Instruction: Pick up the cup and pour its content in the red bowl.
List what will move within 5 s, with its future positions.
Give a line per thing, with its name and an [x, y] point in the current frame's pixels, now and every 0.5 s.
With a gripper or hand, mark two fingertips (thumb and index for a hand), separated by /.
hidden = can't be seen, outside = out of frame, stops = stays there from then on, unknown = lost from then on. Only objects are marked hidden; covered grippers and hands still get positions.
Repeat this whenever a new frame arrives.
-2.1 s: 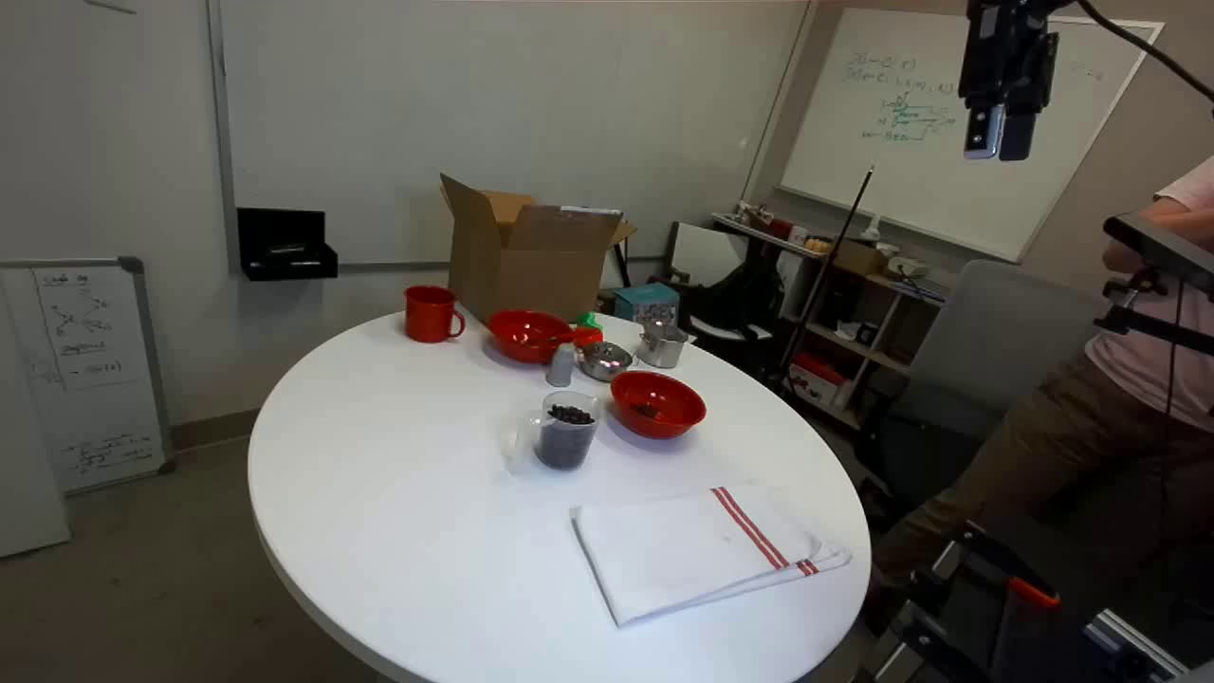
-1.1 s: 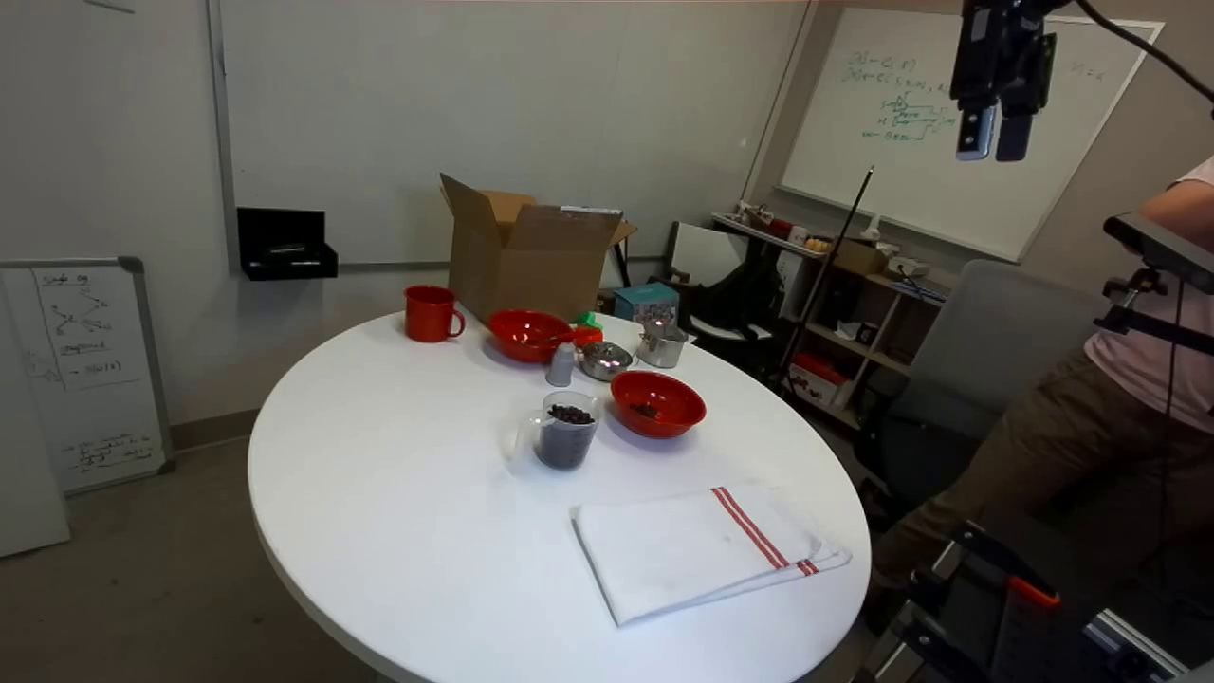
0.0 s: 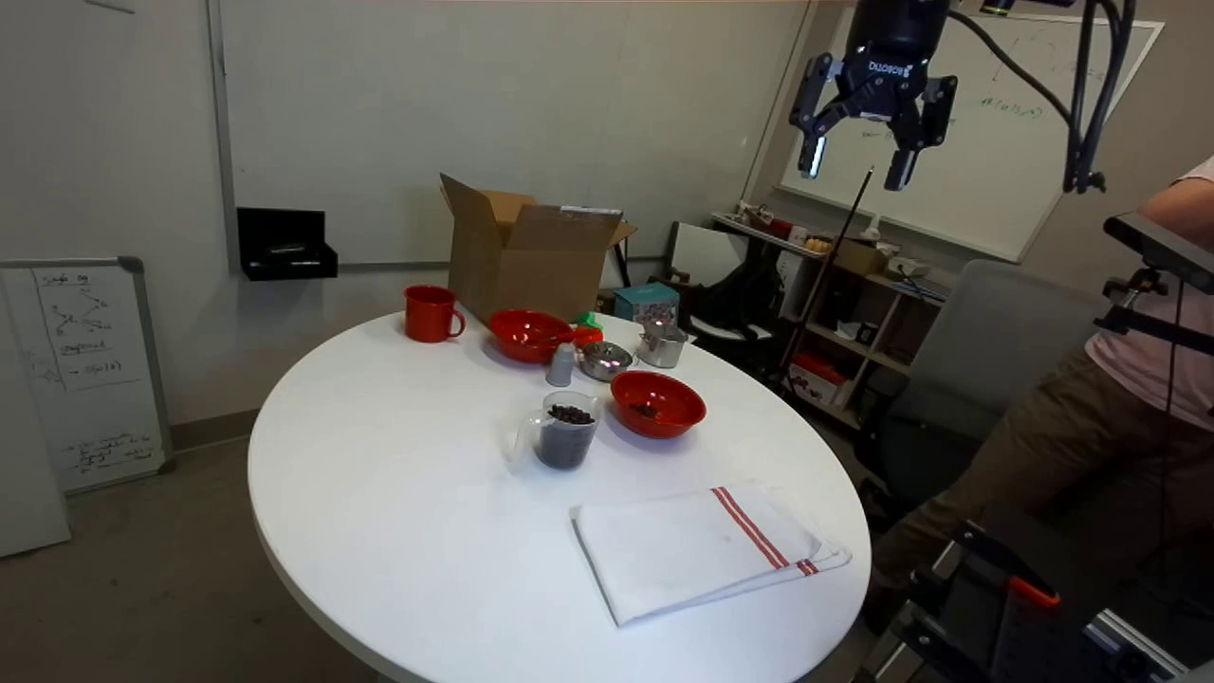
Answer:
human hand on the left: outside outside outside outside [1083, 419]/[1055, 427] [1026, 399]/[1004, 405] [1022, 400]/[1003, 411] [1011, 401]/[994, 411] [978, 392]/[964, 402] [980, 400]/[967, 411] [1010, 412]/[994, 420]
gripper: [889, 189]/[811, 178] [847, 202]/[760, 192] [767, 223]/[692, 214] [717, 261]/[648, 257] [717, 257]/[648, 253] [695, 260]/[631, 254] [682, 262]/[621, 254] [651, 270]/[595, 261] [596, 309]/[553, 295] [541, 342]/[506, 321] [529, 347]/[494, 324]

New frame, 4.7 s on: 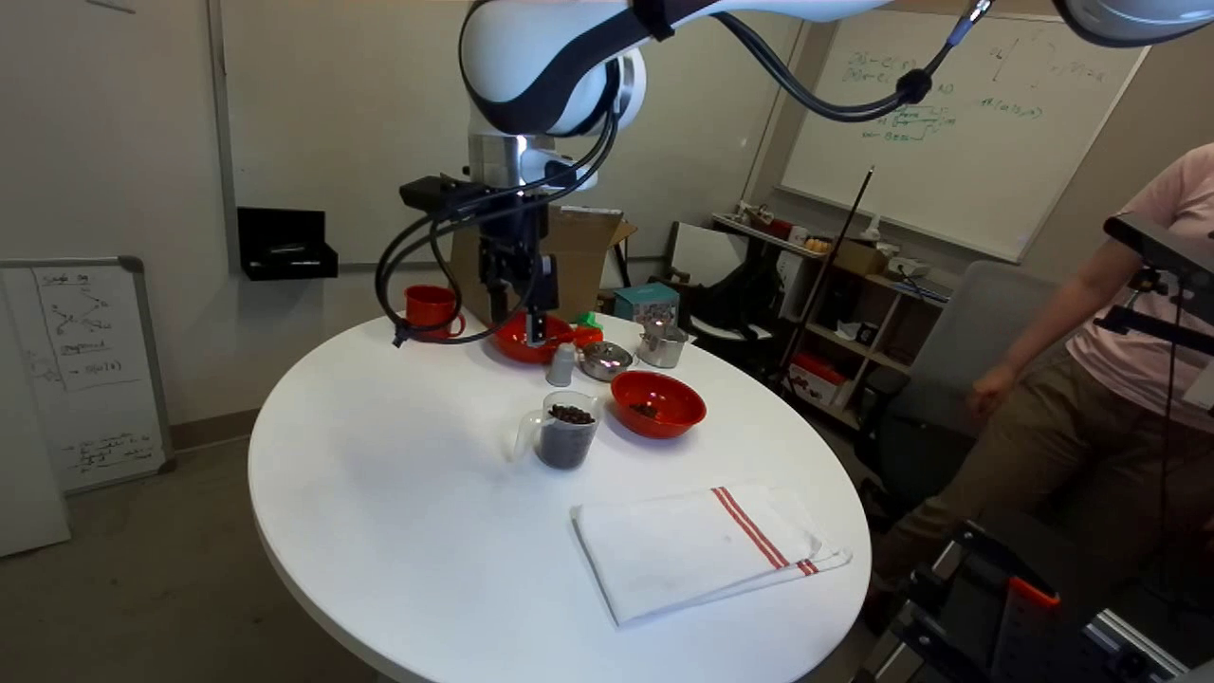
human hand on the left: [994, 410]/[979, 419] [1018, 412]/[1002, 421] [1031, 413]/[1014, 420] stops
gripper: [535, 343]/[501, 321] [508, 365]/[474, 339] [481, 433]/[460, 397] [523, 440]/[507, 404] [544, 430]/[521, 397] [569, 441]/[542, 410] [570, 431]/[539, 402] [550, 432]/[517, 403] [550, 453]/[528, 433] [548, 449]/[531, 433] [543, 433]/[518, 410]

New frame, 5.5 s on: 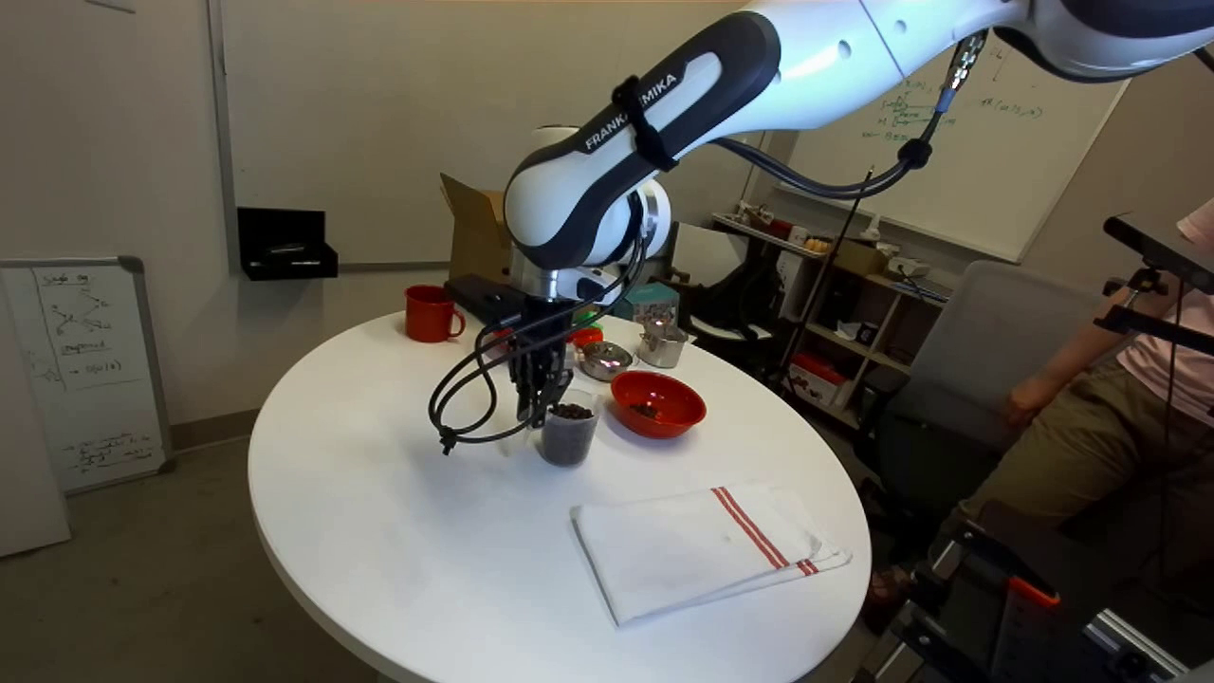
clear measuring cup with dark beans: [565, 427] [562, 418] [573, 391] [623, 389] [657, 354] [653, 357] [647, 363] [650, 339] [640, 317] stops
human hand on the left: [1028, 419]/[1013, 429] [1028, 419]/[1013, 429] [1028, 419]/[1013, 429] [1026, 421]/[1010, 430] [1042, 379]/[1024, 380] [1082, 285]/[1065, 269] [1060, 336]/[1038, 327] [1017, 406]/[992, 410] [1009, 416]/[992, 421] stops
gripper: [534, 428]/[525, 419] [530, 416]/[521, 408] [540, 383]/[533, 374] [596, 377]/[589, 368] [644, 334]/[633, 326] [635, 341]/[624, 333] [633, 339]/[625, 331] [643, 317]/[636, 308] [642, 289]/[637, 281] stops

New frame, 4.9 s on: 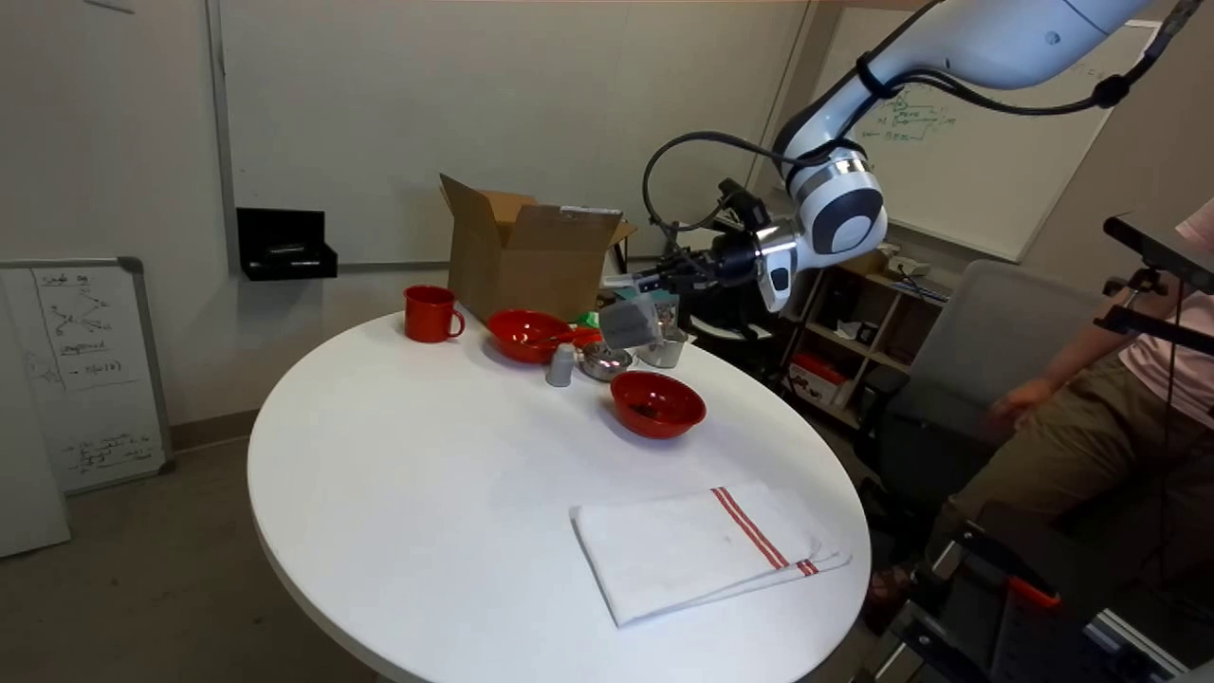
clear measuring cup with dark beans: [634, 319] [636, 313] [636, 307] [637, 303] [637, 304] [636, 319] [635, 334] [632, 338] [623, 343] [602, 359] [589, 379]
gripper: [635, 291]/[633, 285] [642, 288]/[640, 281] [644, 278]/[643, 271] [646, 274]/[645, 268] [645, 271]/[644, 265] [643, 277]/[641, 271] [636, 303]/[631, 297] [622, 307]/[613, 301] [604, 324]/[592, 318] [575, 348]/[564, 342] [563, 376]/[552, 370]

